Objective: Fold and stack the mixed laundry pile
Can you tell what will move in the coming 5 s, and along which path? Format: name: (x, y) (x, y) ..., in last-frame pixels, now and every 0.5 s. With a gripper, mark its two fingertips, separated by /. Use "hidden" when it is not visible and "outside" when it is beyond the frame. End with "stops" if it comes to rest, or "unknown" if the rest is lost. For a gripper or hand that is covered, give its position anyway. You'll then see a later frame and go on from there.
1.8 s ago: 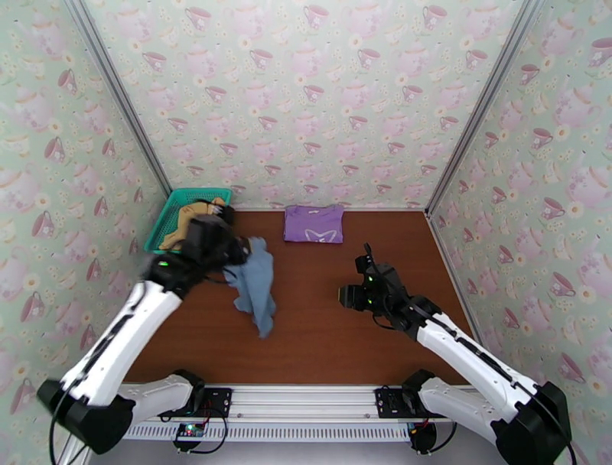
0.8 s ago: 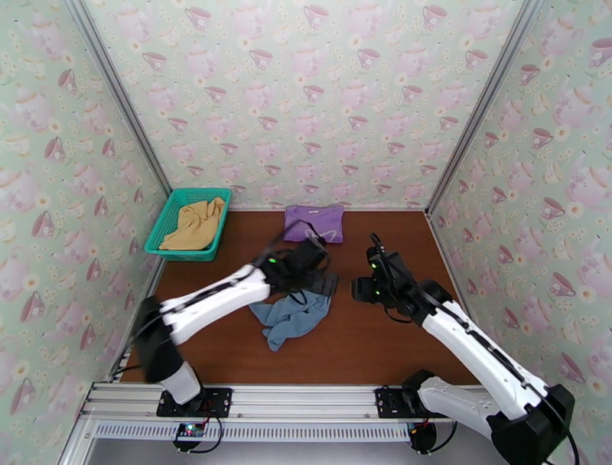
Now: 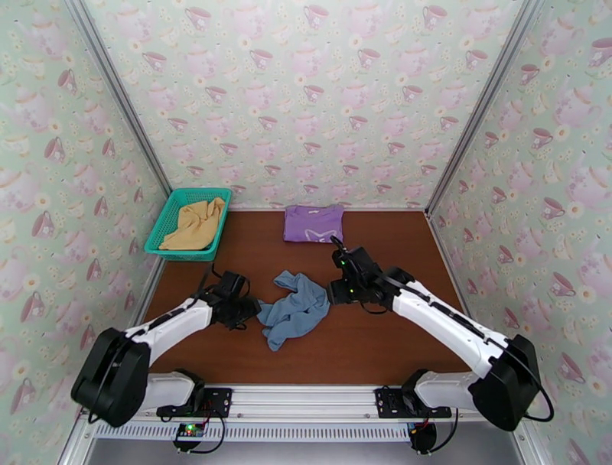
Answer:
blue sleeveless top: (293, 310) (293, 310) (293, 310) (293, 310) (291, 311) (277, 301) (288, 253) (299, 213) (303, 213) (306, 283) (292, 331)
left gripper: (259, 304)/(257, 316) (256, 306)/(254, 314) (252, 307)/(252, 313) (250, 309)/(250, 312) (250, 311)/(250, 315) (230, 280)/(230, 284) (221, 221)/(222, 225) (223, 183)/(223, 186) (223, 185)/(224, 189) (194, 232)/(196, 237) (206, 277)/(208, 281)
right gripper: (328, 289)/(331, 302) (311, 286)/(318, 294) (295, 282)/(305, 286) (282, 281)/(293, 281) (282, 280)/(287, 281) (307, 247)/(310, 249) (345, 205)/(347, 208) (371, 178)/(372, 182) (387, 189)/(388, 193) (425, 248)/(424, 253) (403, 285)/(403, 289)

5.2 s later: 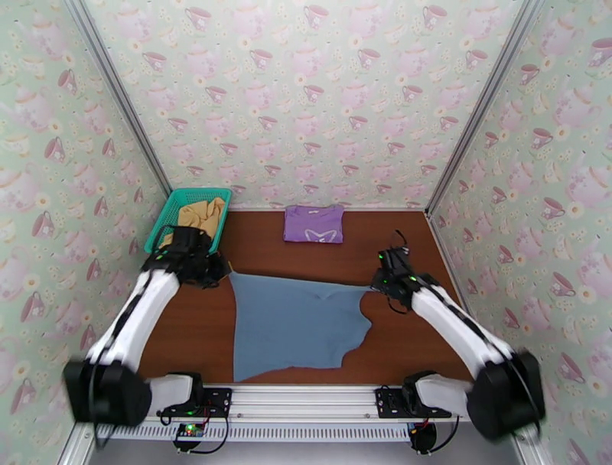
blue sleeveless top: (293, 322) (293, 295) (293, 292) (293, 292) (294, 292) (294, 292) (294, 292) (300, 293) stops
left gripper: (229, 270)/(229, 274) (247, 240)/(240, 252) (252, 256)/(246, 266) (256, 279)/(252, 285) (258, 292)/(256, 296) (259, 294)/(257, 297) (262, 292)/(260, 296) (263, 292)/(261, 296) (249, 310)/(246, 319) (241, 333)/(229, 350) (241, 333)/(224, 349)
right gripper: (372, 285)/(373, 289) (353, 261)/(356, 264) (356, 275)/(360, 281) (361, 296)/(366, 306) (360, 305)/(365, 315) (351, 302)/(356, 308) (358, 305)/(360, 308) (378, 324)/(381, 328) (363, 303)/(367, 312) (346, 295)/(349, 307) (332, 307)/(339, 319)

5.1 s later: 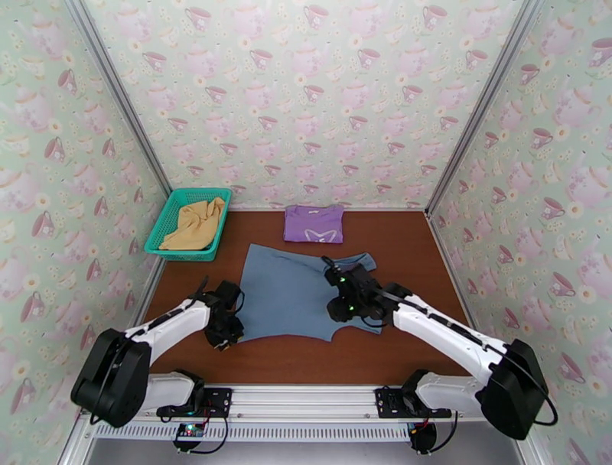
left gripper: (241, 333)/(224, 349) (243, 334)/(231, 343) (243, 330)/(236, 336) (244, 326)/(241, 329) (239, 318)/(236, 321) (238, 303)/(235, 306) (244, 294)/(232, 299) (249, 284)/(229, 292) (250, 293)/(232, 300) (251, 305)/(233, 312) (248, 309)/(226, 317)
right gripper: (330, 309)/(338, 321) (315, 338)/(330, 347) (318, 338)/(331, 346) (321, 338)/(332, 345) (326, 335)/(330, 338) (325, 327)/(329, 330) (323, 316)/(331, 321) (322, 305)/(332, 312) (321, 305)/(333, 313) (324, 314)/(333, 322) (328, 313)/(335, 322)

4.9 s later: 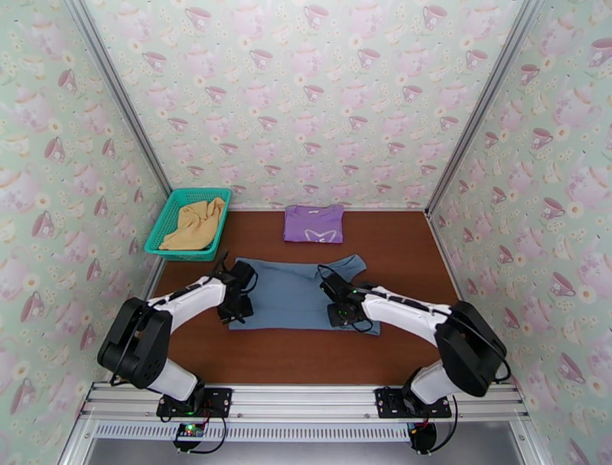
left gripper: (249, 316)/(227, 323) (247, 265)/(225, 277) (247, 263)/(225, 274) (247, 261)/(227, 271) (247, 259)/(229, 267) (247, 257)/(232, 264) (242, 261)/(237, 263) (239, 262)/(235, 264) (238, 277)/(234, 279) (237, 283)/(232, 285) (247, 286)/(228, 290)
right gripper: (331, 318)/(338, 326) (307, 282)/(318, 291) (305, 274)/(317, 281) (304, 272)/(316, 280) (303, 271)/(316, 279) (302, 270)/(316, 278) (302, 270)/(316, 278) (308, 271)/(315, 277) (312, 277)/(316, 280) (314, 283)/(318, 286) (309, 277)/(320, 285)

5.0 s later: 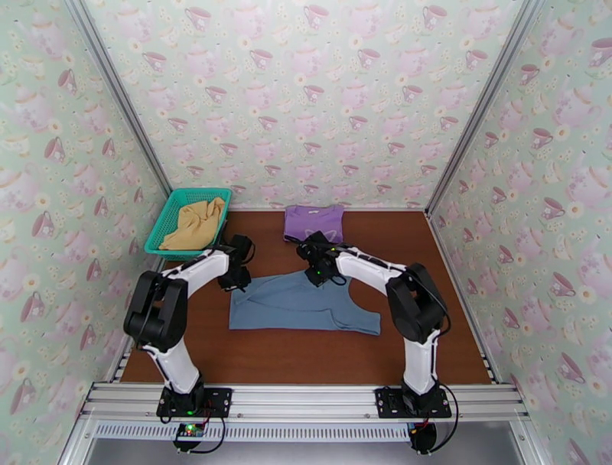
blue sleeveless top: (300, 300) (308, 299) (311, 298) (330, 283) (336, 279) (337, 278) (338, 277) (336, 278) (327, 284) (338, 281) (338, 281)
left gripper: (247, 286)/(229, 290) (250, 285)/(226, 292) (246, 273)/(237, 283) (255, 278)/(249, 288) (262, 278)/(257, 287) (267, 275)/(263, 284) (273, 273)/(270, 281) (271, 277)/(269, 281) (270, 278)/(268, 281) (318, 265)/(315, 268) (326, 267)/(321, 269)
right gripper: (308, 277)/(319, 285) (323, 281)/(331, 289) (339, 277)/(344, 283) (358, 257)/(361, 262) (335, 269)/(341, 275) (302, 290)/(311, 297) (270, 312)/(281, 319) (274, 318)/(277, 321) (273, 322)/(276, 324) (322, 310)/(326, 313) (324, 306)/(331, 310)

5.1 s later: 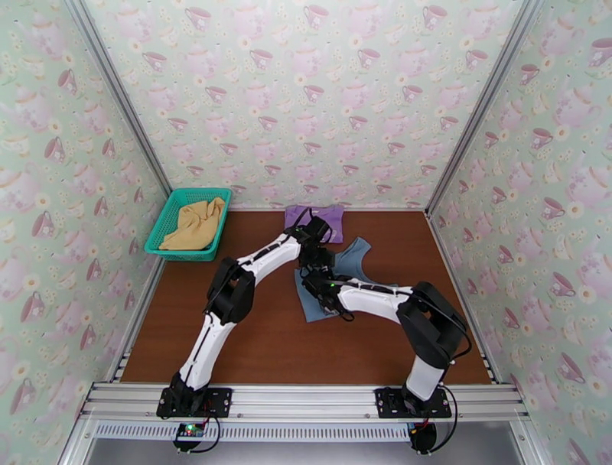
blue sleeveless top: (338, 281) (338, 281) (338, 280) (327, 297) (327, 297) (330, 293) (316, 298) (305, 298) (298, 298) stops
left gripper: (328, 267)/(322, 270) (308, 263)/(301, 268) (305, 277)/(301, 278) (303, 265)/(299, 267) (290, 272)/(286, 276) (295, 284)/(291, 287) (286, 269)/(282, 274) (282, 242)/(277, 259) (278, 240)/(276, 274) (268, 288)/(266, 327) (260, 330)/(248, 350)
right gripper: (324, 305)/(332, 310) (339, 301)/(345, 307) (329, 307)/(333, 312) (295, 315)/(298, 320) (321, 273)/(325, 279) (324, 272)/(328, 277) (321, 281)/(325, 288) (324, 261)/(332, 276) (330, 269)/(339, 296) (335, 316)/(346, 346) (334, 343)/(347, 362)

